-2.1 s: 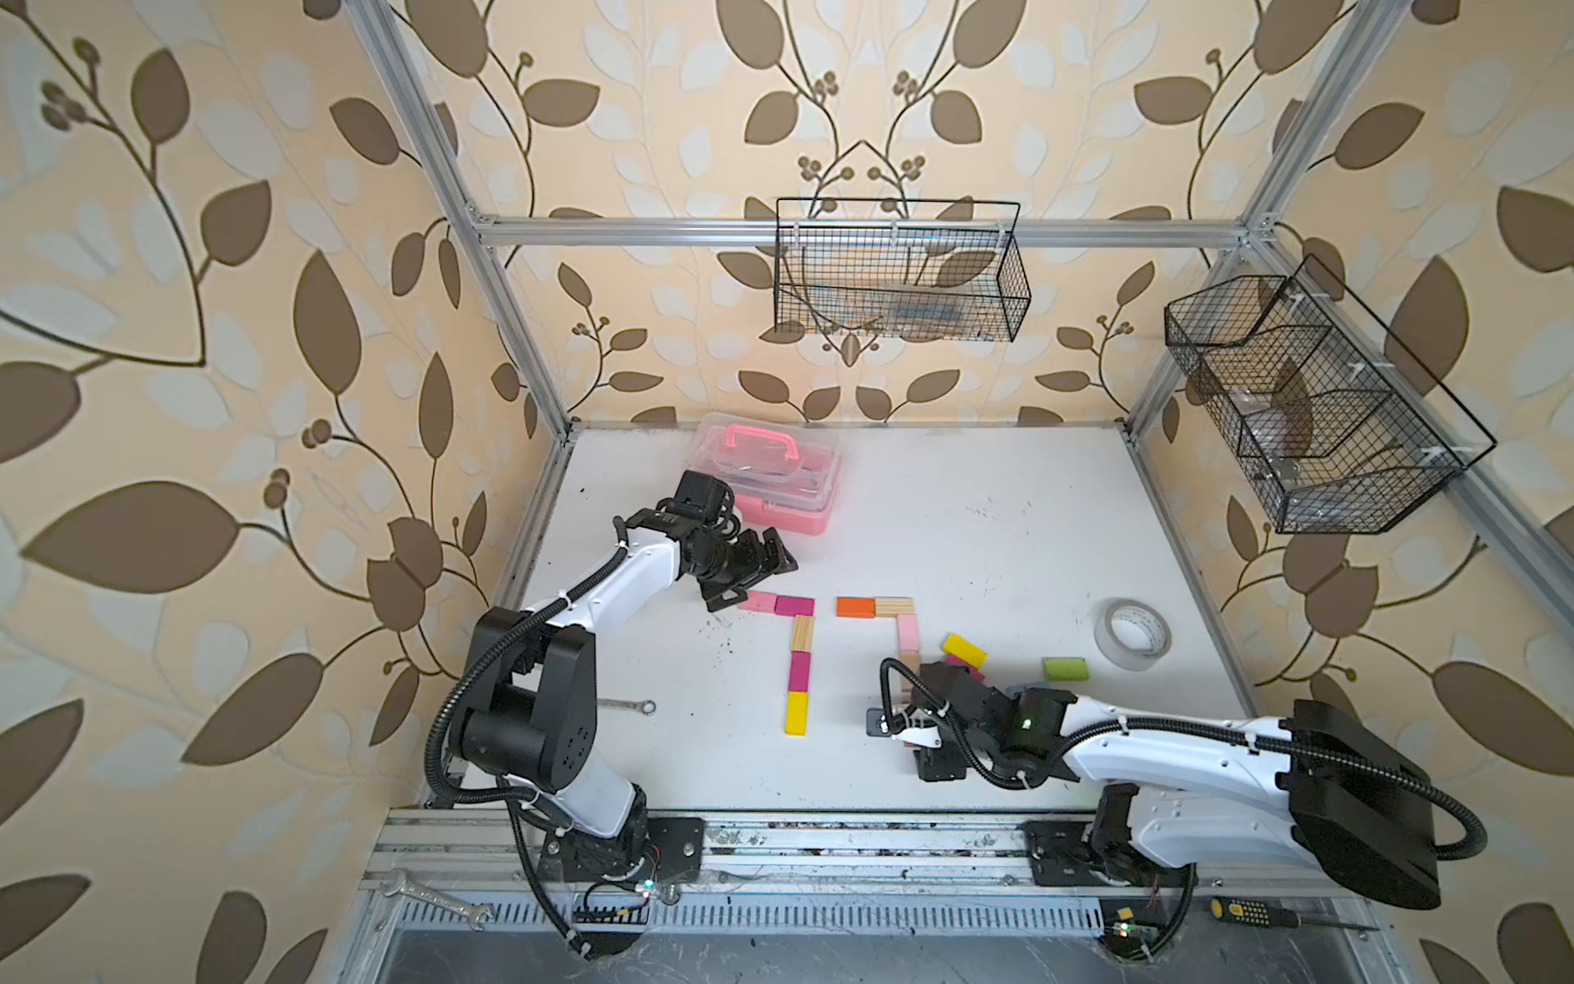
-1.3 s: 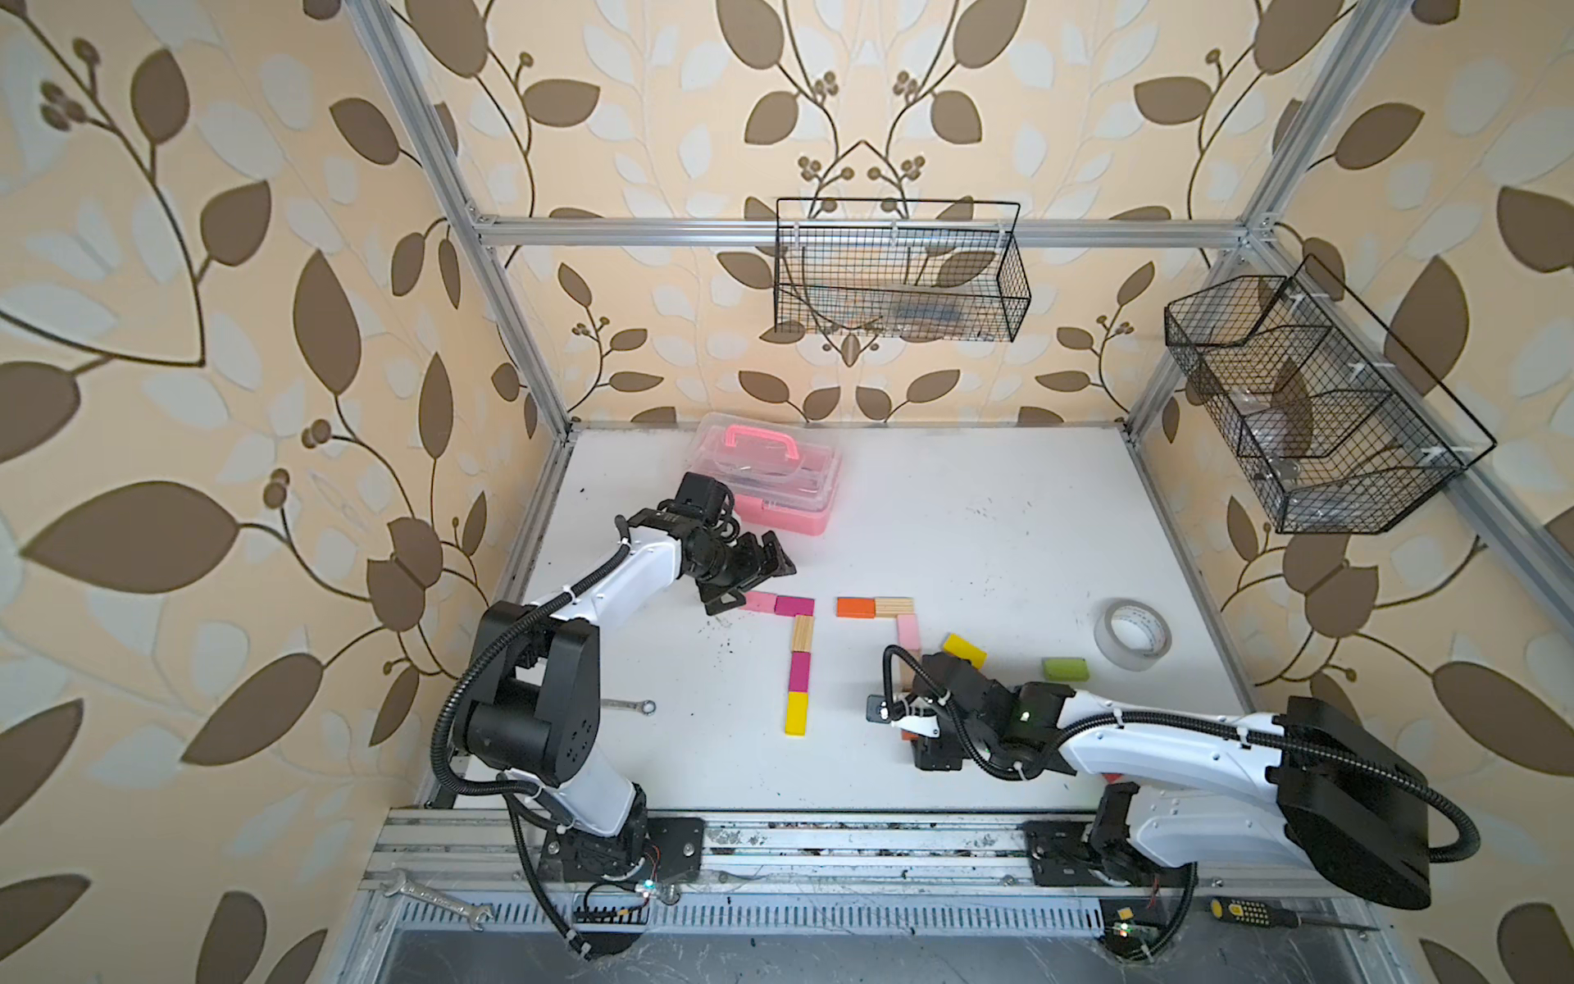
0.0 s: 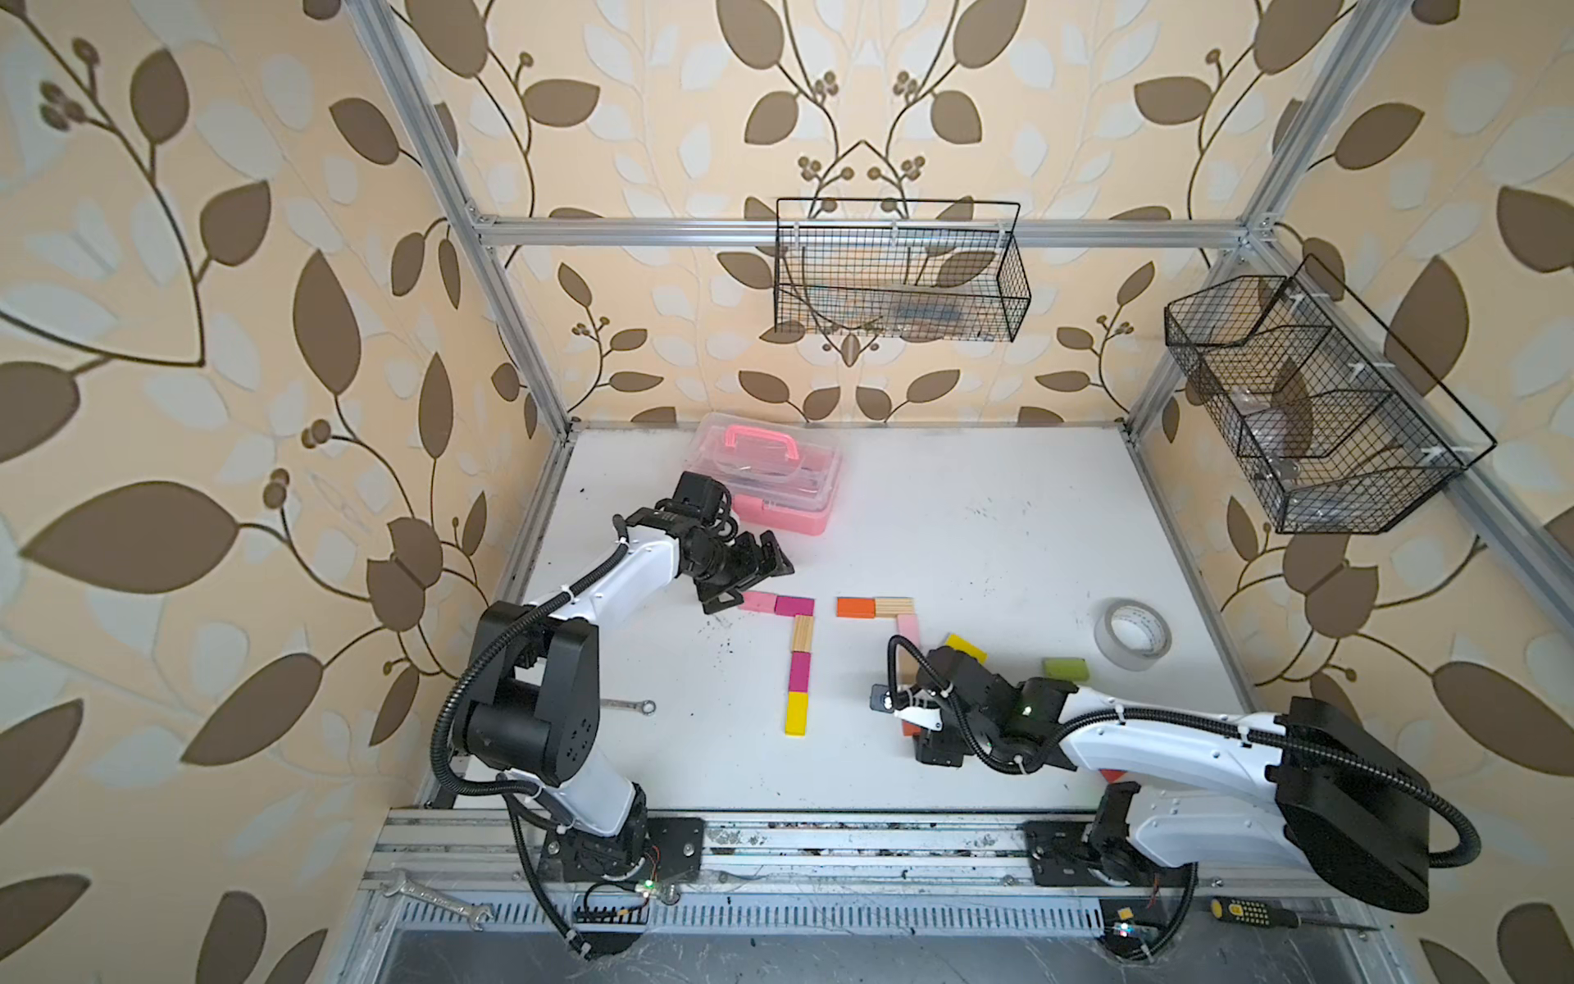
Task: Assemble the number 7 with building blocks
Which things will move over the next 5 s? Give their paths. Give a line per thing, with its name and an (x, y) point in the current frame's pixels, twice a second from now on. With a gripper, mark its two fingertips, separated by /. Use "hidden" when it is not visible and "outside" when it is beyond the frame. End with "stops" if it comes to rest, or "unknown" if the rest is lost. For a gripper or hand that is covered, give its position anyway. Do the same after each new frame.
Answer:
robot's right gripper: (916, 736)/(924, 668) (908, 606)/(969, 582) (879, 710)/(940, 702) (883, 707)/(935, 703) (888, 711)/(932, 709) (895, 710)/(933, 709) (899, 710)/(933, 709) (900, 710)/(933, 709) (909, 640)/(959, 647) (950, 627)/(1009, 645) (934, 632)/(990, 654)

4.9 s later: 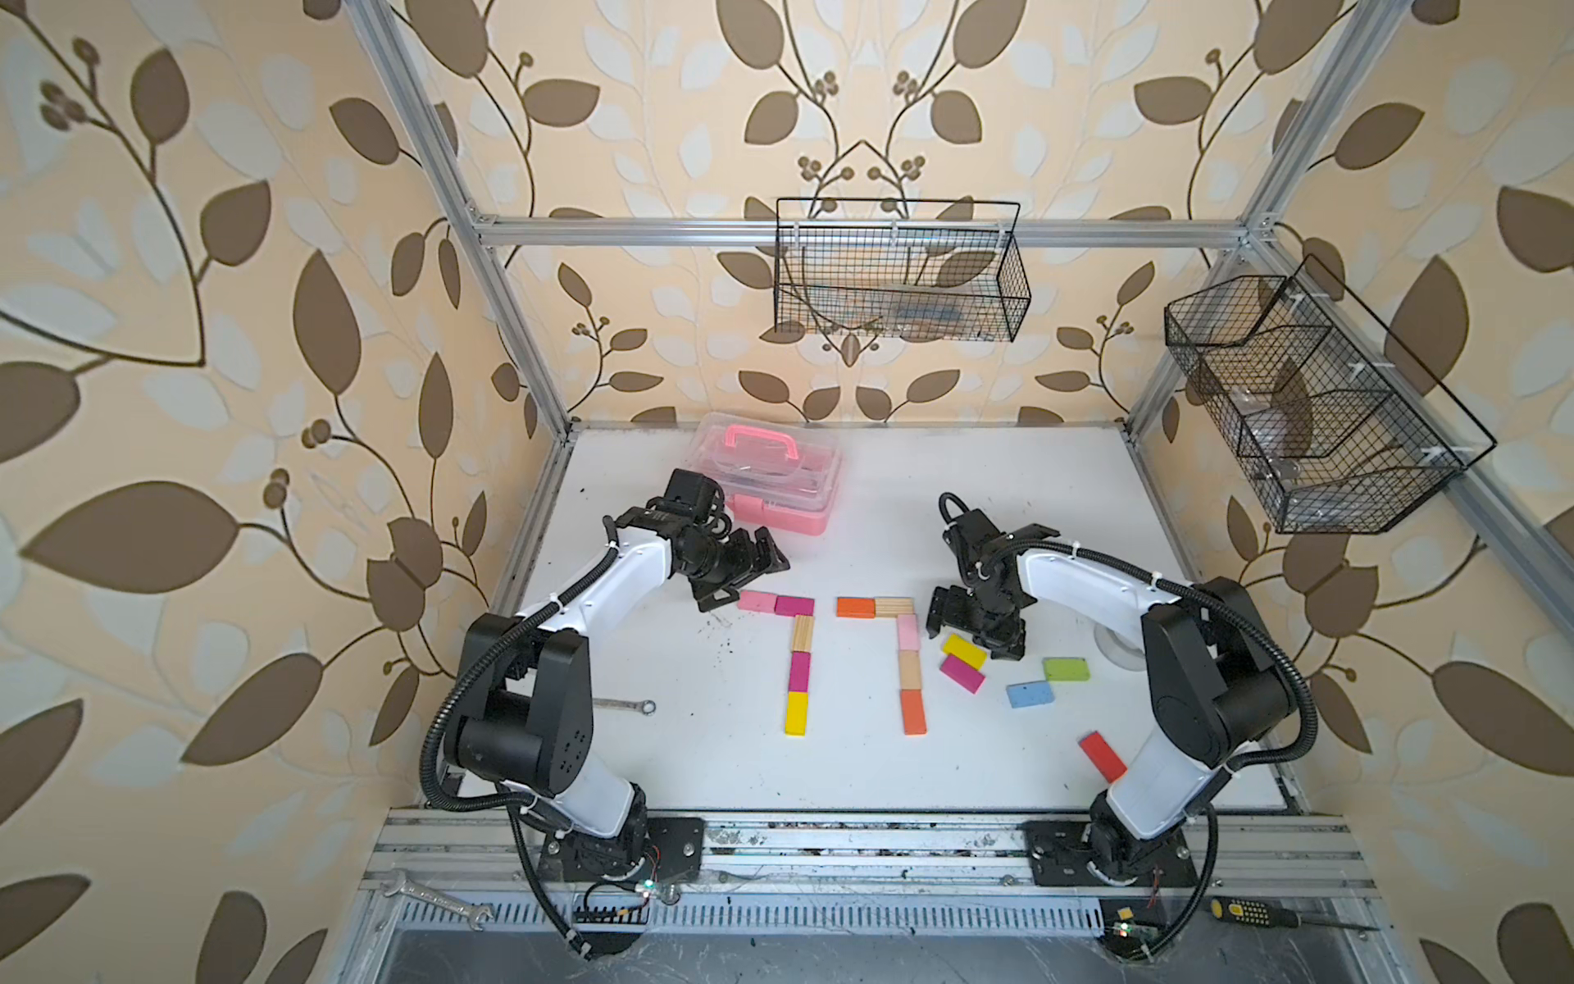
yellow block: (964, 652) (964, 652) (976, 627) (960, 588) (945, 596) (946, 600) (949, 600) hidden hidden hidden hidden
robot's right gripper: (933, 635)/(990, 655) (942, 641)/(986, 664) (958, 619)/(992, 635) (942, 573)/(974, 573) (924, 598)/(955, 596) (930, 600)/(962, 599) (927, 598)/(978, 600) (939, 562)/(990, 566) (921, 657)/(960, 631) (954, 679)/(983, 643) (951, 691)/(970, 659)

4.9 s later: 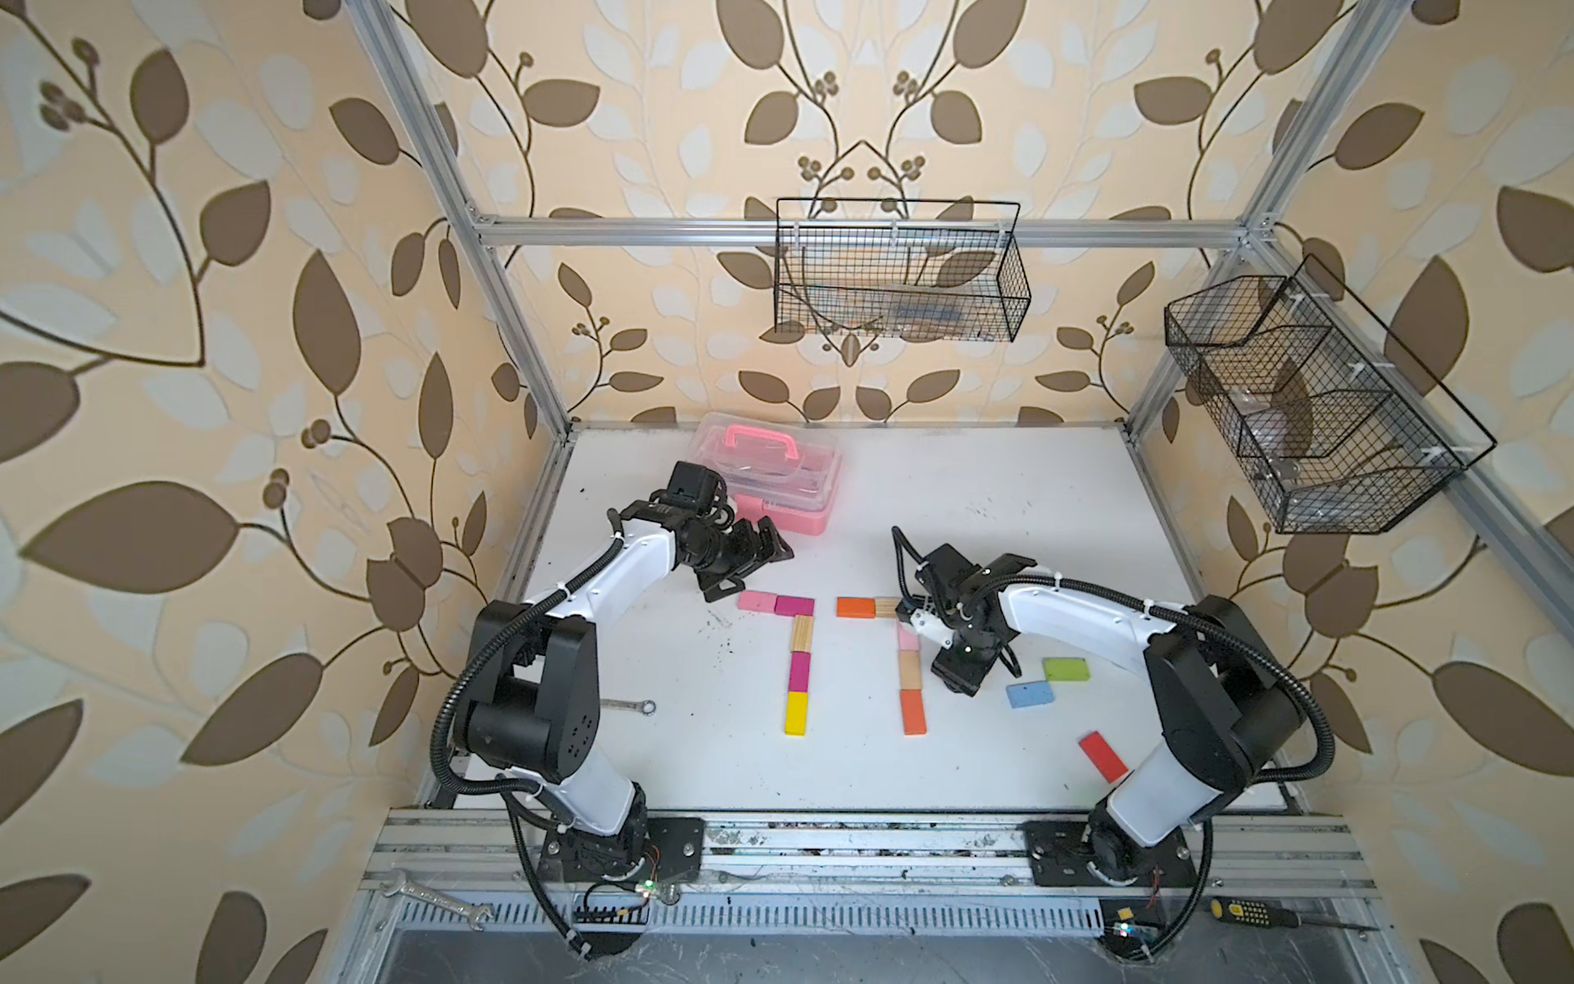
magenta block: (962, 672) (962, 672) (1028, 573) (1033, 581) (1062, 637) (1062, 637) (1062, 637) (1062, 637) (1036, 626) (1015, 612) (1001, 599)
robot's right gripper: (951, 688)/(971, 657) (955, 689)/(967, 670) (1017, 584)/(1031, 576) (1035, 584)/(1046, 566) (1028, 603)/(1039, 571) (1064, 663)/(1075, 624) (1061, 649)/(1071, 609) (1059, 654)/(1068, 617) (1048, 636)/(1051, 621) (1008, 616)/(1008, 601) (996, 606)/(995, 592)

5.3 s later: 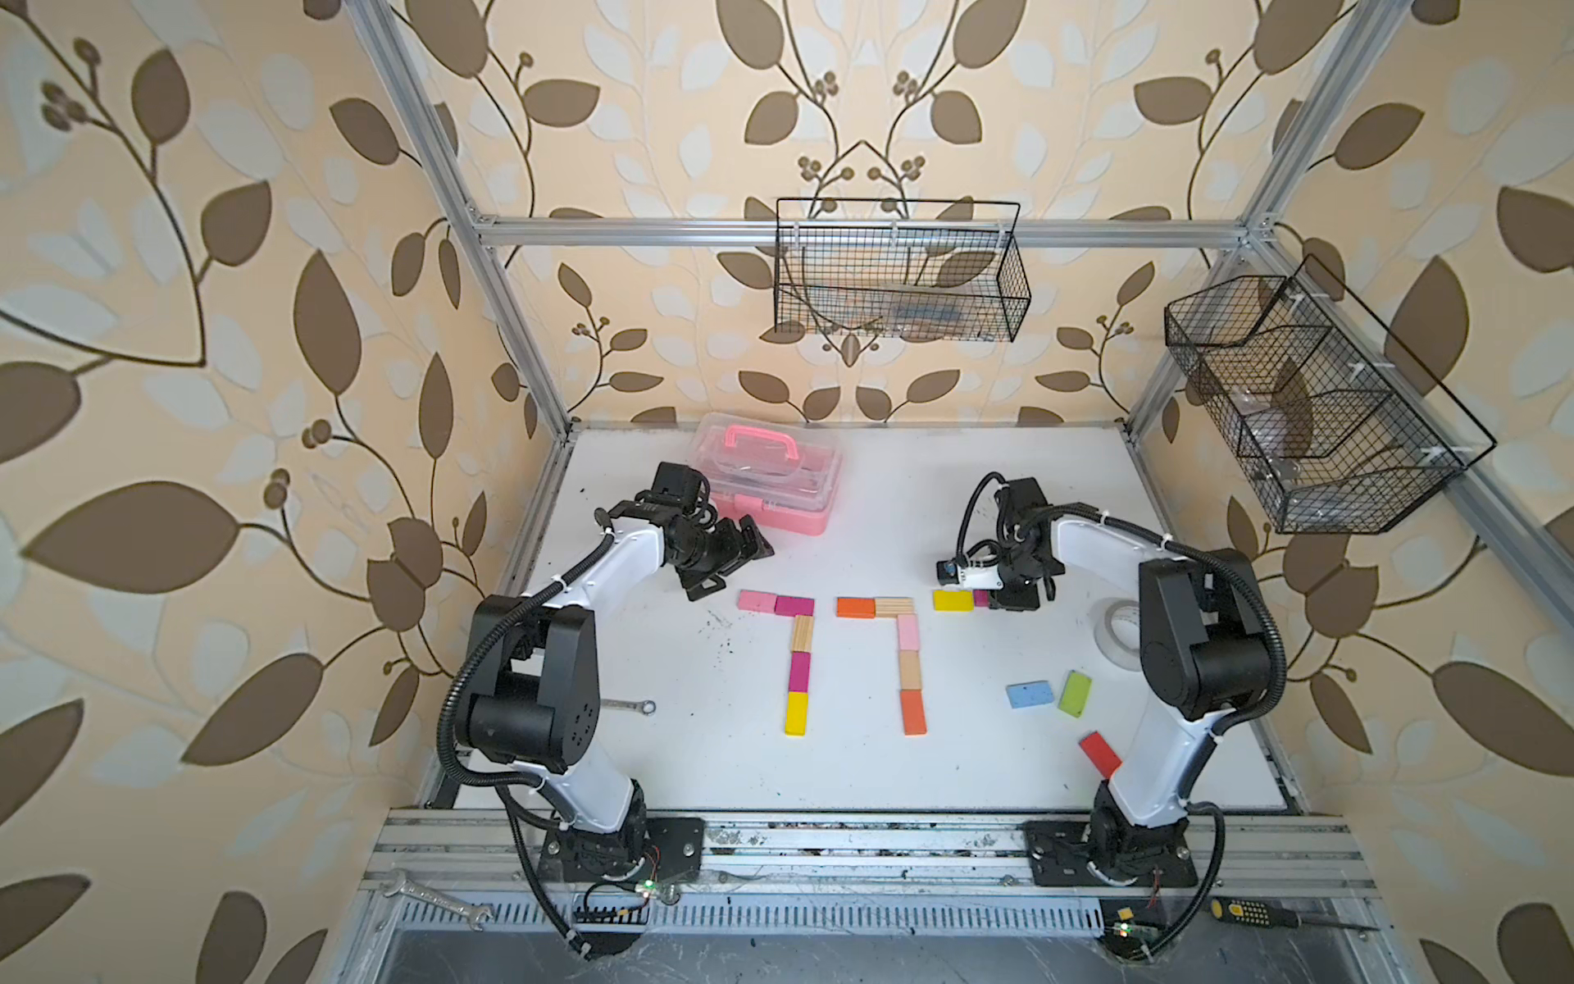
robot's right gripper: (990, 605)/(989, 591) (983, 606)/(981, 592) (982, 607)/(980, 592) (982, 608)/(981, 593) (991, 618)/(995, 564) (993, 500)/(1050, 492) (1061, 637)/(1114, 688) (1078, 723)/(1120, 778) (1077, 744)/(1111, 795) (1077, 736)/(1100, 768) (1068, 708)/(1106, 772)

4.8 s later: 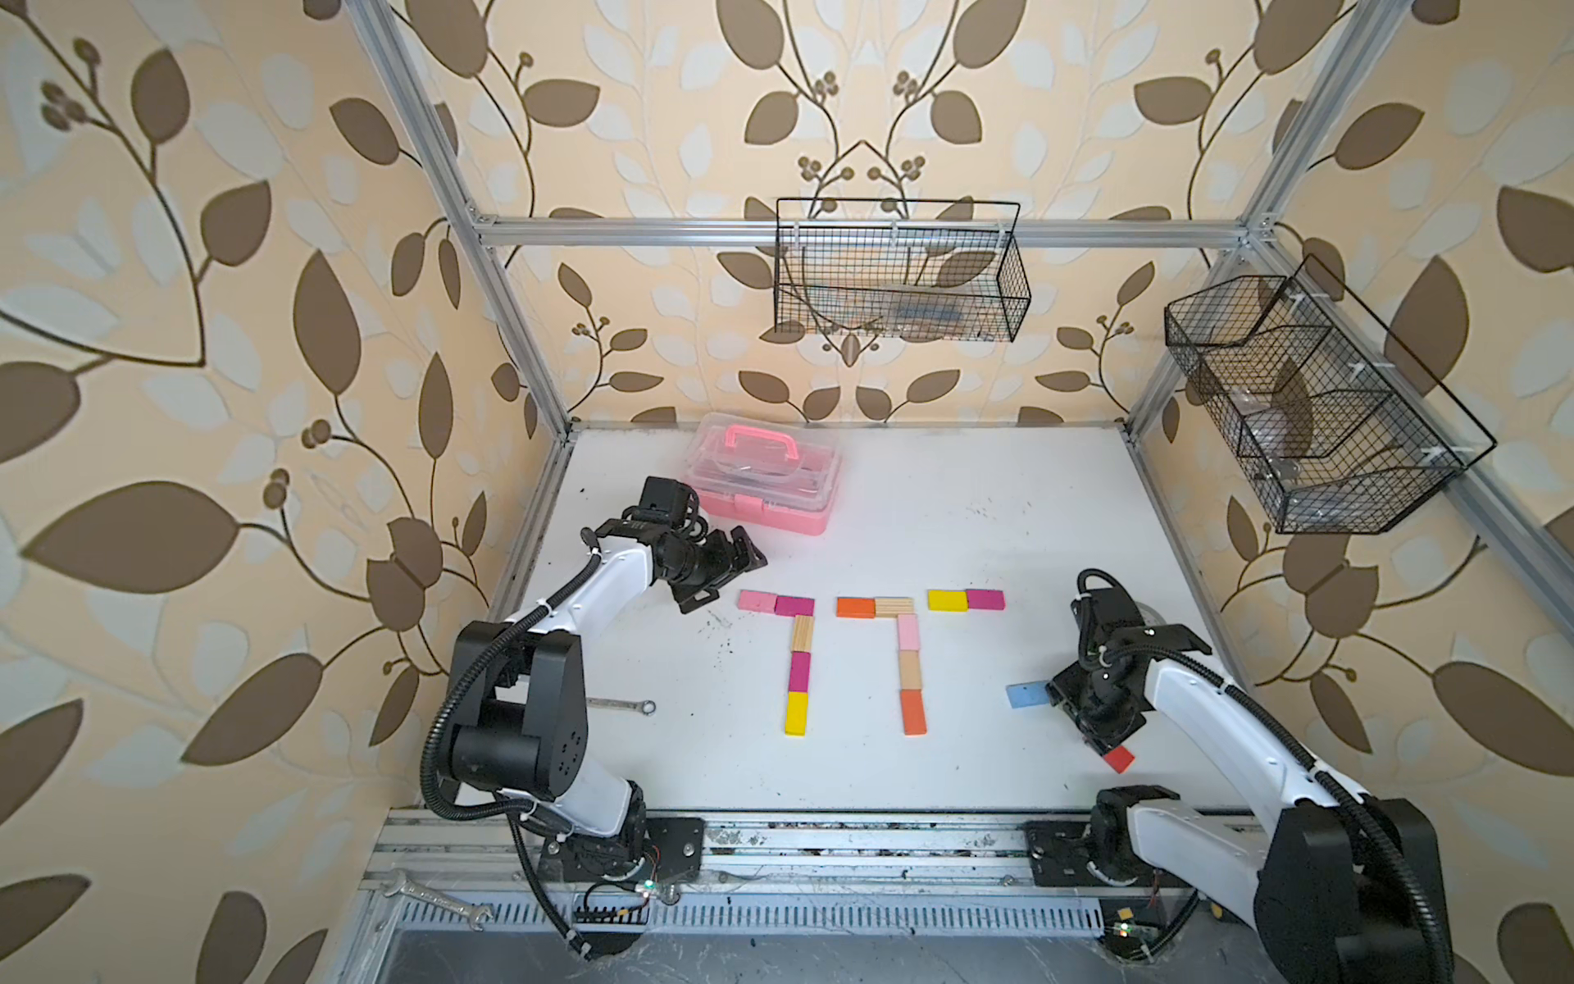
red block: (1112, 750) (1107, 748) (1109, 750) (1100, 735) (1075, 663) (976, 640) (996, 641) stops
robot's right gripper: (1057, 705)/(1087, 742) (1092, 725)/(1117, 798) (1110, 731)/(1119, 794) (1093, 734)/(1098, 749) (1063, 650)/(1075, 663) (963, 640)/(977, 645) (992, 643)/(1007, 644) (994, 637)/(1009, 638) (984, 635)/(1013, 638) (975, 620)/(1026, 637) (966, 605)/(1002, 656)

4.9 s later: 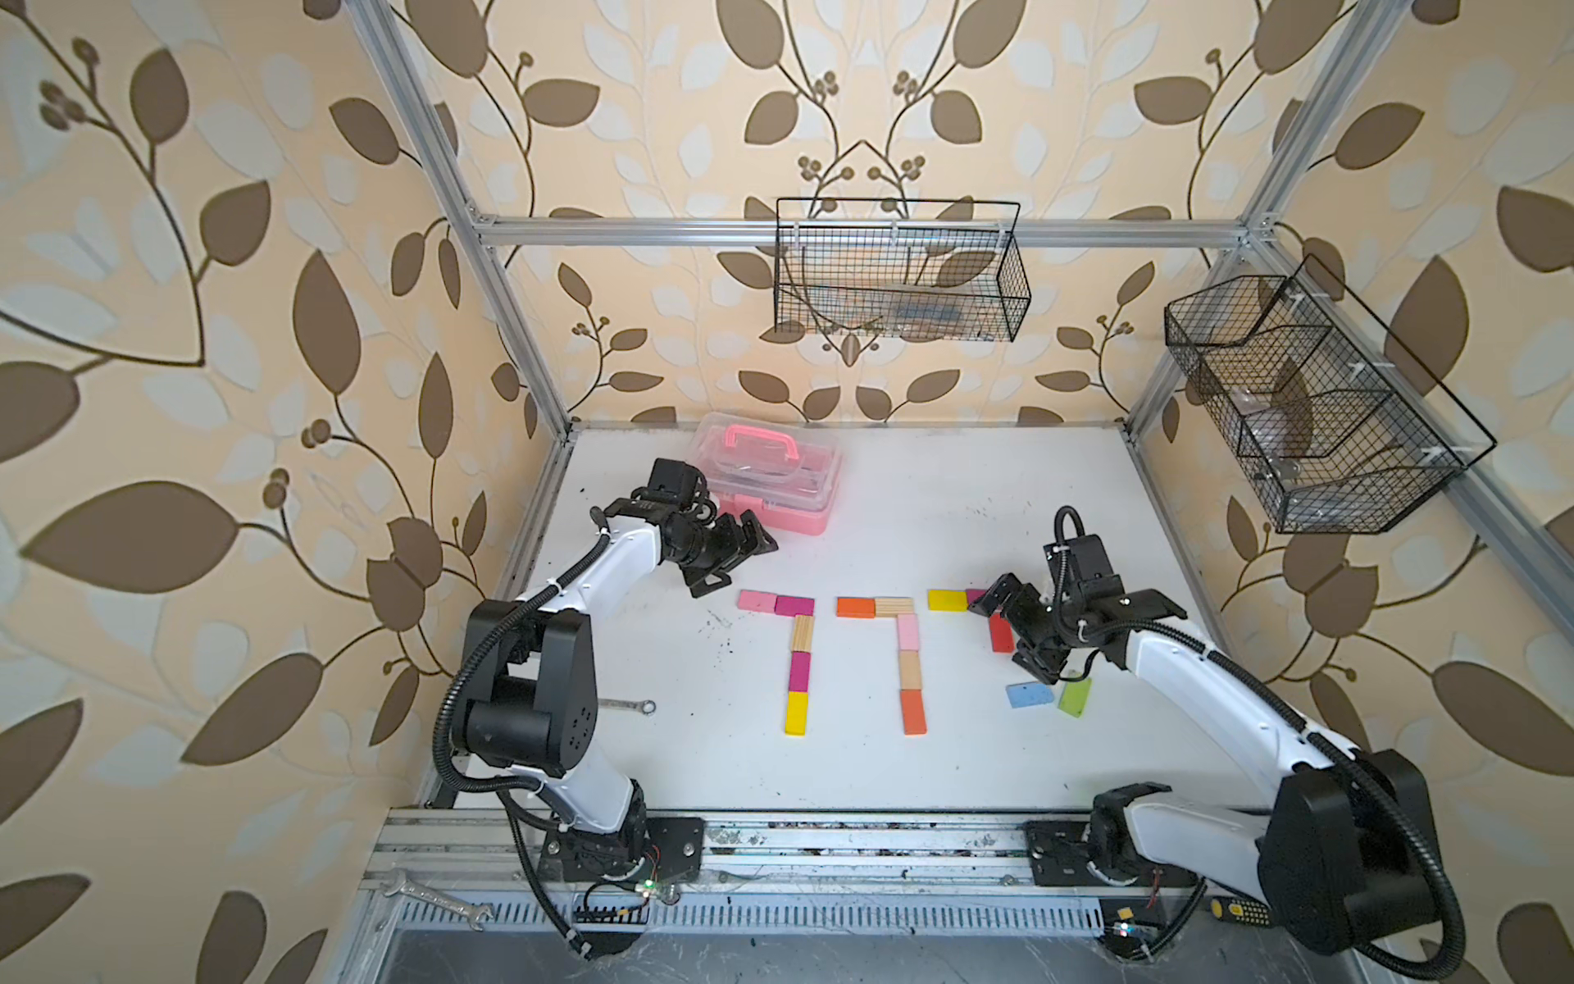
robot's left gripper: (733, 579)/(776, 547) (806, 575)/(856, 562) (832, 579)/(879, 595) (828, 560)/(875, 586) (826, 562)/(873, 588) (823, 564)/(870, 590) stops
robot's right gripper: (971, 607)/(1012, 656) (979, 626)/(1008, 683) (987, 631)/(1013, 689) (987, 614)/(1010, 671) (987, 602)/(1009, 658) (985, 597)/(1007, 652) (982, 594)/(1003, 649) (977, 599)/(1000, 655) (1015, 622)/(1061, 669) (999, 702)/(1047, 740) (1010, 688)/(1045, 720)

